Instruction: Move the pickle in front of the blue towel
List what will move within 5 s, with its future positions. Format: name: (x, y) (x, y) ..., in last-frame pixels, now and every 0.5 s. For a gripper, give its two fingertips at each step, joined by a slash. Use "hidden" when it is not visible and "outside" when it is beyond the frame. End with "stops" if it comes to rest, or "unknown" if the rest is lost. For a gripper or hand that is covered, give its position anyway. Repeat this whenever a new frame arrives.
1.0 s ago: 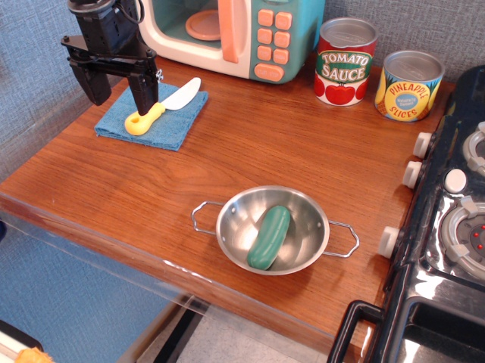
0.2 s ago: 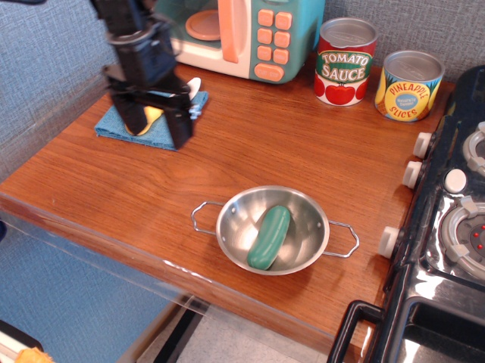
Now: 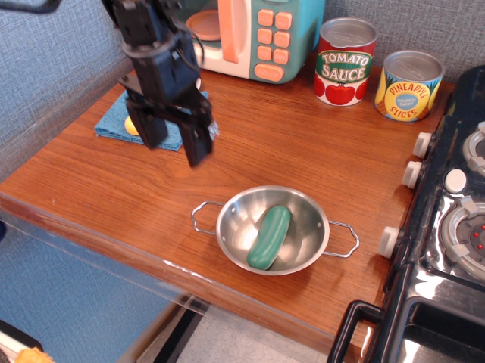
green pickle: (270, 237) (270, 237) (270, 237) (269, 236) (269, 234) (247, 227) (199, 138) (119, 112) (79, 131) (68, 157) (67, 169)
steel bowl with handles: (273, 231) (273, 231) (273, 231) (273, 229) (274, 227) (264, 237) stops
black robot gripper: (154, 145)/(197, 163) (203, 181)/(249, 208) (238, 207)/(289, 239) (244, 223)/(289, 249) (250, 238)/(289, 259) (233, 230)/(264, 247) (186, 138)/(214, 150) (107, 112)/(133, 123) (66, 133)/(92, 143) (53, 160)/(81, 171) (44, 166)/(90, 180)

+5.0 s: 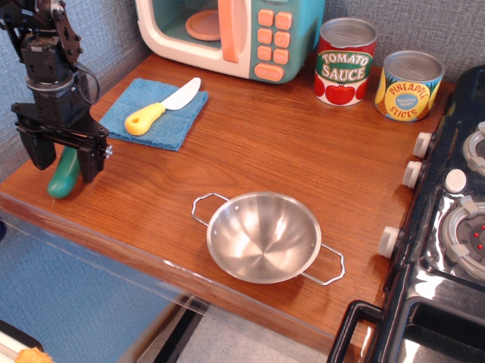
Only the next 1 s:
black robot gripper: (44, 166)/(90, 180) (55, 149)/(102, 164) (67, 132)/(114, 148)

